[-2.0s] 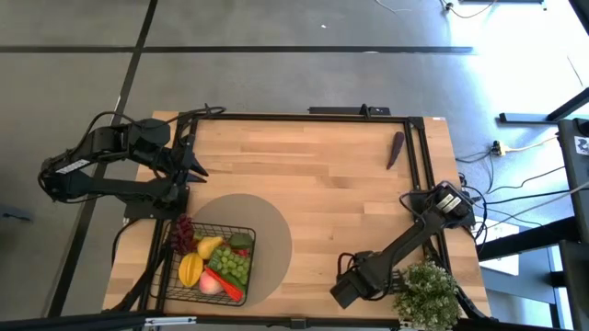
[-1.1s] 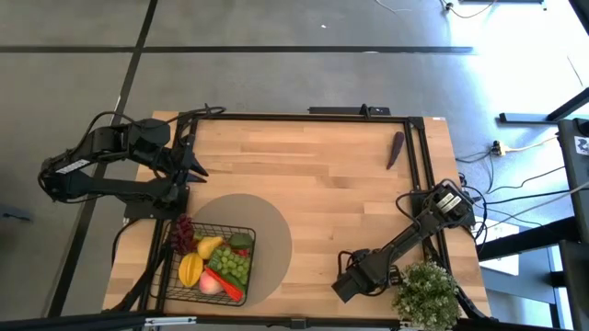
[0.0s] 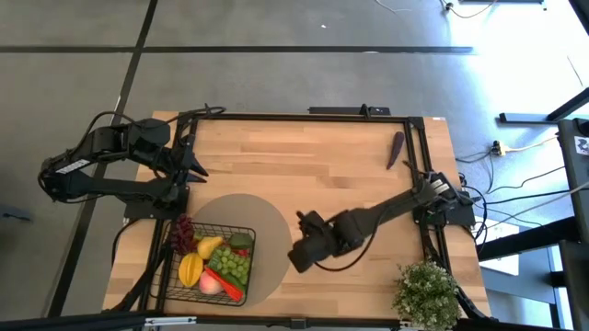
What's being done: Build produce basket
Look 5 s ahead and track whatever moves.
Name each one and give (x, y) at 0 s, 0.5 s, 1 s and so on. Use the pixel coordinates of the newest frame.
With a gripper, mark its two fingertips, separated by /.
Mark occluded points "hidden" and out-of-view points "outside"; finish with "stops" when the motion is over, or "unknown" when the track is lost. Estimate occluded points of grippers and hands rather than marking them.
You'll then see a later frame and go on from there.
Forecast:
yellow lemon: hidden (243, 220) (224, 229) (219, 234) (219, 238) stops
robot's left gripper: (209, 177)/(207, 181) (199, 194)/(196, 199) (186, 205)/(181, 209) (187, 203)/(183, 207) (189, 201)/(186, 205) (189, 201)/(186, 205) (190, 200)/(187, 204) (200, 186)/(197, 191) (218, 159)/(218, 163) (228, 151)/(229, 156) (233, 141)/(235, 145)
robot's right gripper: (307, 251)/(316, 245) (249, 235)/(251, 225) (220, 242)/(218, 232) (217, 246)/(214, 236) (216, 242)/(212, 228) (216, 245)/(211, 228) (233, 188)/(239, 171) (298, 160)/(314, 153) (327, 157)/(341, 151) (357, 160)/(370, 154) (372, 153)/(387, 151)

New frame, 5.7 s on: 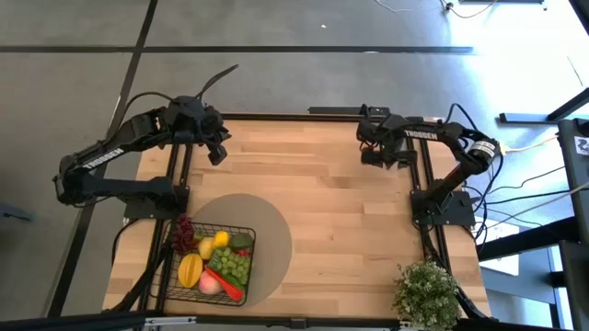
purple eggplant: (396, 149) (396, 149) (395, 148) (395, 147) (371, 140) (315, 145) (271, 162) (259, 165) (259, 165) (260, 165) (253, 172)
robot's left gripper: (229, 132)/(231, 135) (230, 133)/(232, 137) (230, 133)/(232, 137) (230, 134)/(231, 138) (230, 134)/(231, 138) (230, 134)/(231, 138) (231, 137)/(233, 141) (238, 160)/(237, 164) (237, 161)/(237, 165) (237, 160)/(237, 164) (223, 164)/(222, 169)
robot's right gripper: (383, 167)/(397, 168) (385, 161)/(399, 163) (387, 158)/(397, 161) (392, 158)/(393, 159) (366, 151)/(367, 151) (322, 155)/(324, 153) (281, 175)/(282, 174) (274, 173)/(274, 171) (274, 173)/(275, 171) (275, 173)/(276, 171) (266, 184)/(266, 182)

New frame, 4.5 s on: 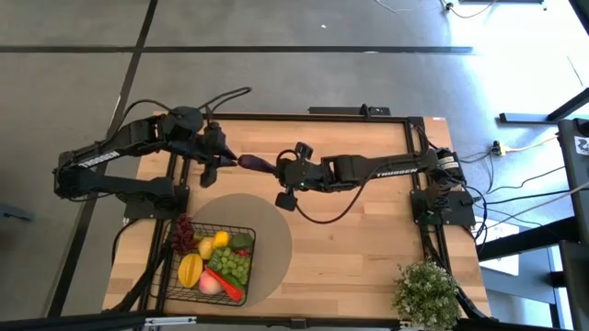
purple eggplant: (260, 165) (253, 172) (249, 174) (246, 171) (244, 167) (244, 161) (234, 148) (233, 144) (232, 140) stops
robot's left gripper: (237, 160)/(237, 164) (223, 164)/(222, 169) (212, 165)/(211, 170) (214, 164)/(213, 166) (217, 161)/(216, 165) (218, 153)/(217, 161) (219, 153)/(218, 160) (232, 145)/(232, 152) (239, 142)/(238, 150) (242, 141)/(241, 148) (242, 141)/(242, 143)
robot's right gripper: (275, 173)/(276, 171) (266, 184)/(266, 182) (259, 182)/(259, 180) (258, 178)/(259, 176) (258, 178)/(259, 176) (257, 172)/(258, 170) (242, 159)/(243, 157) (239, 152)/(240, 150) stops

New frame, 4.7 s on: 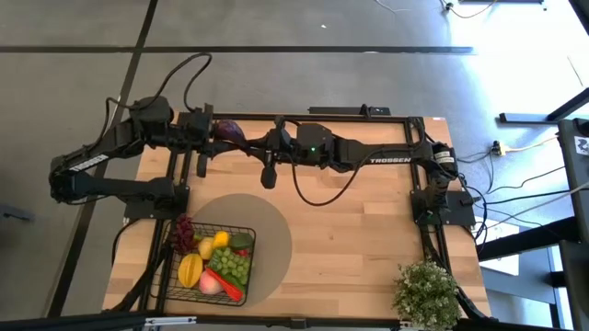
purple eggplant: (233, 137) (235, 137) (232, 153) (221, 179) (204, 211) stops
robot's left gripper: (242, 141)/(241, 146) (241, 143)/(241, 144) (231, 151)/(231, 151) (212, 178)/(211, 178) (211, 181)/(211, 181) (194, 182)/(197, 184) (192, 183)/(197, 184) (196, 194)/(201, 195) (200, 194)/(205, 194) (202, 194)/(207, 194) (211, 185)/(221, 186)
robot's right gripper: (240, 149)/(240, 147) (240, 151)/(241, 146) (241, 155)/(244, 144) (248, 153)/(251, 142) (251, 156)/(253, 145) (252, 152)/(255, 140) (264, 151)/(267, 142) (274, 150)/(277, 141) stops

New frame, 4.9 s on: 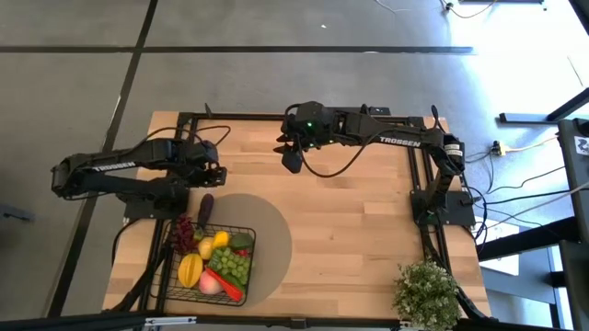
purple eggplant: (204, 211) (204, 211) (205, 211) (206, 211) (207, 211) (208, 210) (211, 208) (210, 212) (205, 223) (195, 246) (187, 260)
robot's left gripper: (208, 187)/(217, 186) (209, 191)/(220, 193) (205, 195)/(216, 198) (206, 198)/(217, 201) (209, 198)/(216, 200) (210, 198)/(216, 201) (221, 189)/(227, 192) (231, 172)/(235, 177) (220, 212)/(221, 218) (210, 239)/(210, 246) (208, 247)/(208, 254)
robot's right gripper: (274, 150)/(277, 141) (274, 150)/(277, 141) (273, 149)/(276, 141) (273, 149)/(276, 140) (273, 149)/(276, 140) (273, 149)/(276, 140) (273, 149)/(276, 140) (273, 149)/(276, 140) (271, 161)/(271, 152) (270, 173)/(268, 164) (270, 181)/(267, 172)

